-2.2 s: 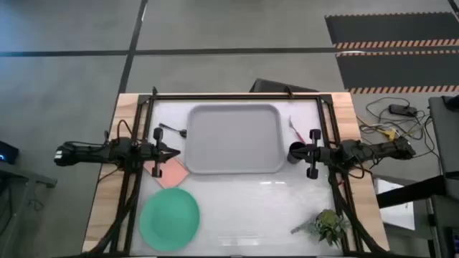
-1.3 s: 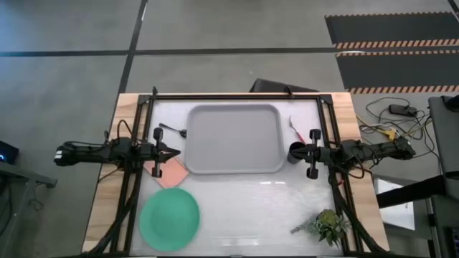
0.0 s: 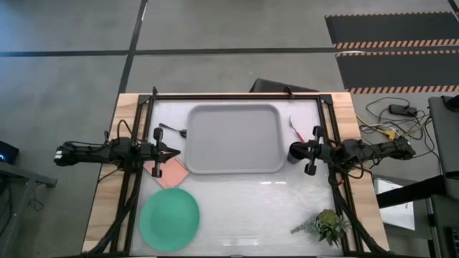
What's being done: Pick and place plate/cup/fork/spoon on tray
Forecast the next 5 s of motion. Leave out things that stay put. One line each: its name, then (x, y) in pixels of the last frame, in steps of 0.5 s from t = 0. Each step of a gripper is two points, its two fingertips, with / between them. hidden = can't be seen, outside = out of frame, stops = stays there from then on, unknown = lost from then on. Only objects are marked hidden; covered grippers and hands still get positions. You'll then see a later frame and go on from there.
robot's left gripper: (182, 154)/(182, 154) (168, 143)/(168, 143) (171, 143)/(171, 143) (181, 139)/(181, 139) (205, 162)/(205, 162) (196, 198)/(196, 198) (190, 203)/(190, 203) (191, 199)/(191, 199) (191, 191)/(187, 198) (189, 190)/(184, 199) (185, 192)/(182, 197)
robot's right gripper: (291, 148)/(291, 148) (296, 151)/(296, 151) (298, 148)/(298, 148) (302, 143)/(302, 143) (302, 142)/(302, 142) (297, 146)/(297, 146) (296, 147)/(296, 147) (296, 138)/(296, 138) stops

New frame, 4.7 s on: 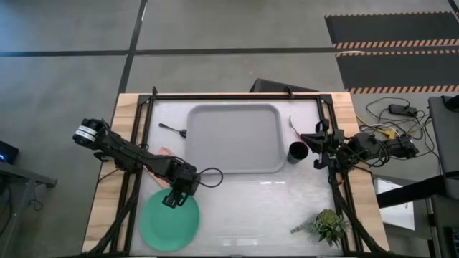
green plate: (169, 219) (169, 221) (176, 222) (203, 199) (211, 170) (219, 141) (223, 137) (218, 139) stops
robot's left gripper: (188, 190)/(183, 199) (183, 196)/(181, 198) (185, 198)/(185, 198) (201, 166)/(201, 166) (206, 131)/(206, 131) (206, 121)/(206, 121) (207, 120)/(207, 120) (199, 121)/(200, 122) (204, 120)/(207, 123) (215, 138)/(215, 138) (216, 137)/(216, 137)

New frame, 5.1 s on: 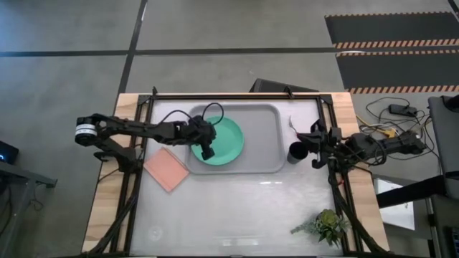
robot's left gripper: (215, 138)/(215, 138) (216, 138)/(216, 138) (212, 131)/(212, 131) (215, 123)/(215, 123) (220, 113)/(220, 113) (218, 108)/(218, 108) (214, 108)/(214, 108) (209, 109)/(209, 109) (205, 109)/(205, 109) stops
robot's right gripper: (292, 138)/(292, 138) (288, 138)/(288, 138) (289, 137)/(289, 137) (289, 133)/(289, 133) (285, 128)/(285, 128) (293, 139)/(293, 139) (298, 154)/(298, 154) (295, 151)/(295, 151) (291, 149)/(291, 149) (289, 151)/(294, 148) (286, 151)/(290, 149)

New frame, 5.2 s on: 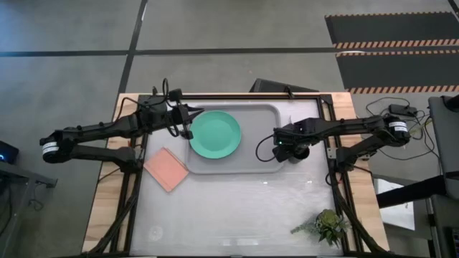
black cup: (298, 152) (296, 147) (291, 132) (275, 116) (269, 111) (265, 108) stops
robot's right gripper: (288, 152)/(291, 150) (289, 152)/(289, 152) (285, 137)/(285, 137) (270, 119)/(270, 119) (266, 112)/(266, 112) (261, 110)/(261, 110) (260, 112)/(260, 112) (257, 112)/(259, 109) (258, 109)/(262, 106) (275, 127)/(279, 124) (292, 143)/(297, 140)

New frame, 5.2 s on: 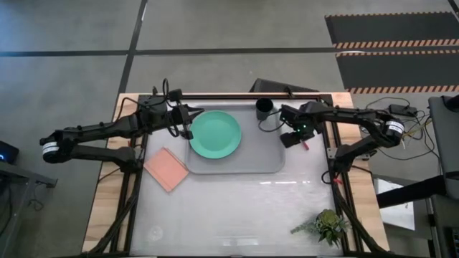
pink-handled fork: (298, 133) (298, 133) (298, 133) (298, 134) (298, 132) (291, 138) (273, 142) (267, 141) (265, 142) stops
robot's right gripper: (295, 143)/(300, 140) (298, 142)/(303, 140) (300, 144)/(305, 142) (301, 143)/(302, 143) (301, 141)/(302, 141) (297, 147)/(298, 147) (275, 153)/(275, 153) (272, 150)/(272, 150) (271, 153)/(272, 152) (265, 155)/(268, 151) (256, 145)/(258, 141)

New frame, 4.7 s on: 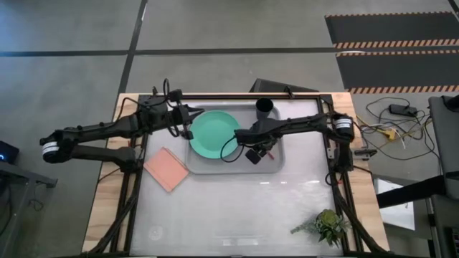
robot's left gripper: (203, 110)/(203, 110) (204, 115)/(204, 115) (207, 119)/(207, 119) (221, 125)/(221, 125) (240, 128)/(240, 128) (250, 128)/(250, 128) (255, 126)/(255, 126) (260, 133)/(260, 133) (258, 133)/(258, 133) (255, 134)/(255, 134) (252, 135)/(252, 135)
robot's right gripper: (263, 150)/(267, 146) (258, 143)/(259, 141) (260, 139)/(260, 139) (265, 129)/(265, 129) (268, 131)/(268, 131) (272, 127)/(272, 127) stops

